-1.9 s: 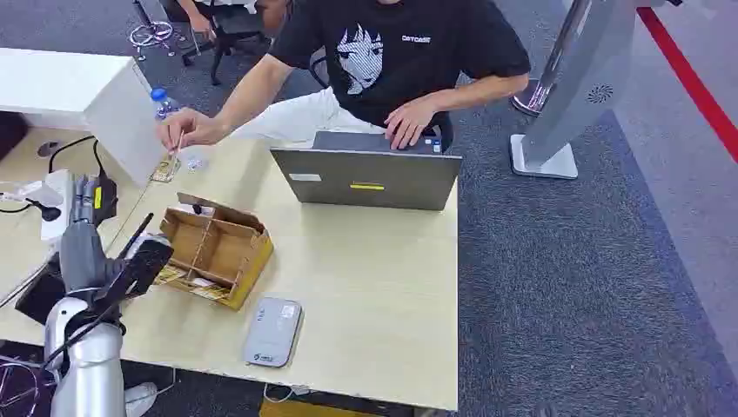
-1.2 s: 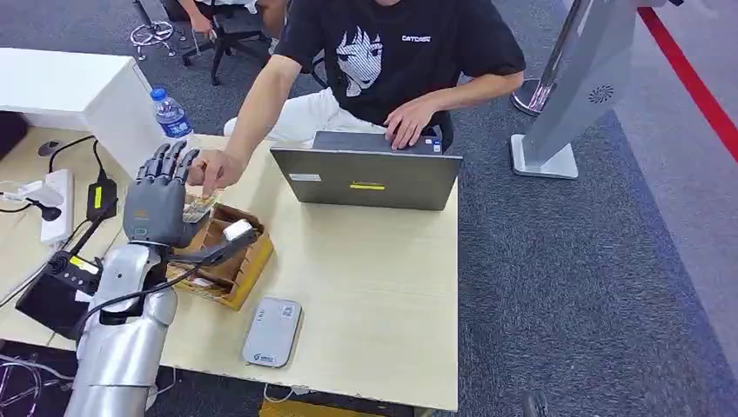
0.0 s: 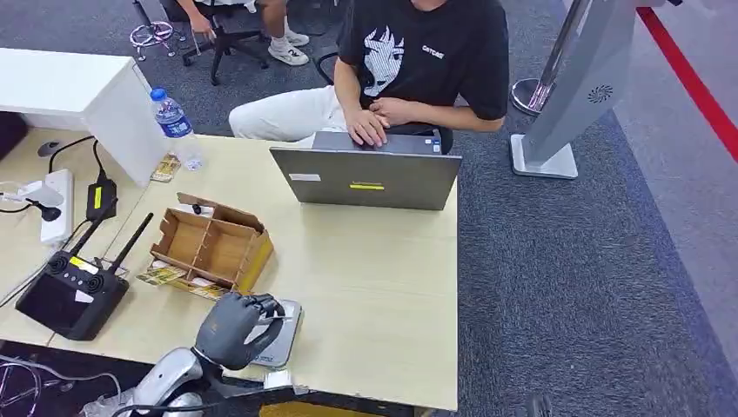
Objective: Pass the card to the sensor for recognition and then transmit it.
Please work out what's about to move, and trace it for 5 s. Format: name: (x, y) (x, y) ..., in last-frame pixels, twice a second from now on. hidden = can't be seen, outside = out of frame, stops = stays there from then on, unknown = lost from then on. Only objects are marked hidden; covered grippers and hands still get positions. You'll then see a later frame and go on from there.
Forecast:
gold patterned card: (274, 318) (283, 336) (300, 287) (241, 219) (223, 205) hidden hidden hidden (359, 109) (347, 93) (337, 90)
left robot hand: (279, 320) (284, 340) (294, 295) (244, 223) (236, 213) (239, 218) (242, 223) (241, 286) (237, 323) (220, 333) (205, 325)

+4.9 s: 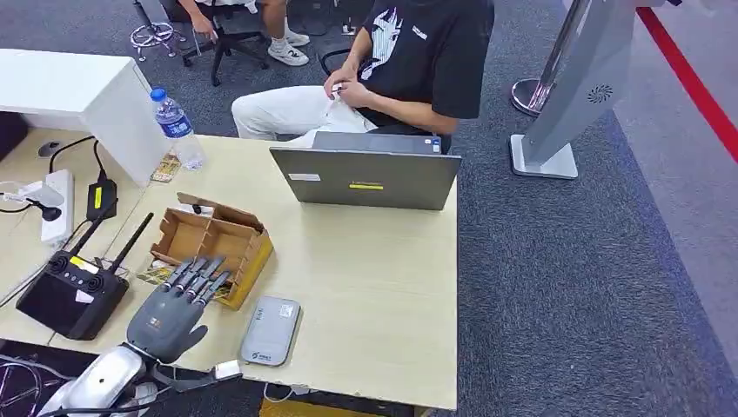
gold patterned card: (210, 291) (210, 291) (210, 291) (210, 291) (210, 291) (210, 291) (211, 288) (217, 281) (201, 238) (178, 186) (207, 140)
left robot hand: (206, 328) (202, 314) (197, 299) (198, 298) (203, 306) (208, 313) (214, 292) (215, 286) (197, 244) (173, 192) (146, 175)

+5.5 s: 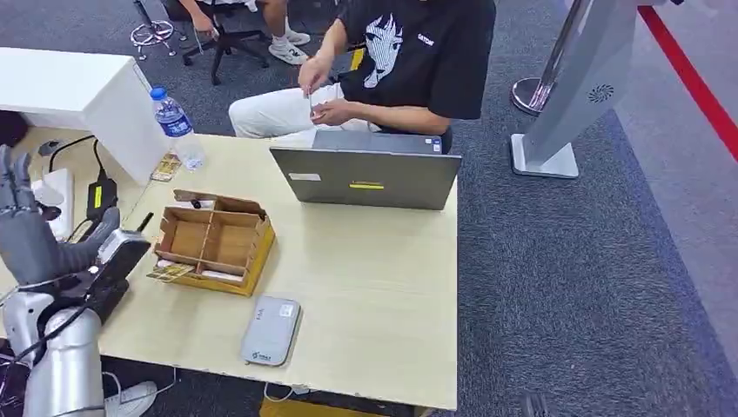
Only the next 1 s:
robot's left hand: (66, 179) outside outside
robot's right hand: (533, 400) outside outside

